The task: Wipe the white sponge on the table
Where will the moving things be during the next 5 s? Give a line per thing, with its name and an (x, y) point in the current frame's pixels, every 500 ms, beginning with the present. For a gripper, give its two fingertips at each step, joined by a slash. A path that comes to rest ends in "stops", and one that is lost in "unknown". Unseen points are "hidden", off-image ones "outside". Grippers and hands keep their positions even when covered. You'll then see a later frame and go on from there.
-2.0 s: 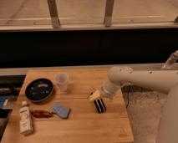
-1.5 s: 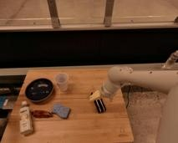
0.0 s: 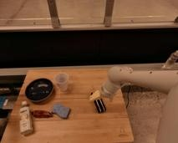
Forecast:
dark red snack packet: (42, 114) (42, 114) (42, 114) (42, 114) (42, 114) (42, 114) (42, 114) (42, 114) (42, 114) (41, 117) (40, 119)
robot's right gripper: (91, 101)/(108, 100) (87, 99)/(104, 97) (72, 99)/(88, 94) (67, 103)/(82, 97) (65, 105)/(80, 99) (62, 107)/(78, 100) (58, 111)/(73, 102) (57, 112)/(73, 104) (57, 115)/(73, 106) (60, 114)/(71, 109) (65, 112)/(66, 111)

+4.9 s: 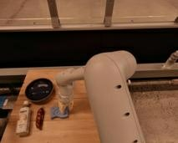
blue-grey sponge: (60, 112) (61, 112) (68, 110) (75, 103) (71, 97) (65, 103) (70, 112) (76, 107) (76, 100) (65, 99) (60, 106)
robot's right gripper: (64, 112)/(67, 111) (68, 110)/(69, 110) (76, 109)/(77, 109) (83, 103)/(84, 102) (77, 95)/(78, 95) (70, 101)/(71, 101) (75, 111)/(76, 111) (85, 106)/(86, 105) (83, 99)/(84, 99) (70, 96)/(71, 95) (66, 103)/(67, 103)

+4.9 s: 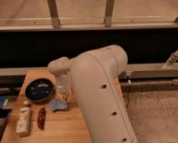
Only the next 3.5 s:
blue-grey sponge: (58, 105) (68, 107) (77, 106) (74, 101) (69, 102) (71, 102) (73, 102) (73, 100)
robot's right gripper: (65, 102)/(66, 101) (75, 109)/(76, 108) (84, 105)/(85, 105) (82, 96)/(83, 95) (74, 101)/(75, 101) (76, 107)/(77, 107) (82, 105)/(83, 105) (79, 98)/(80, 98)

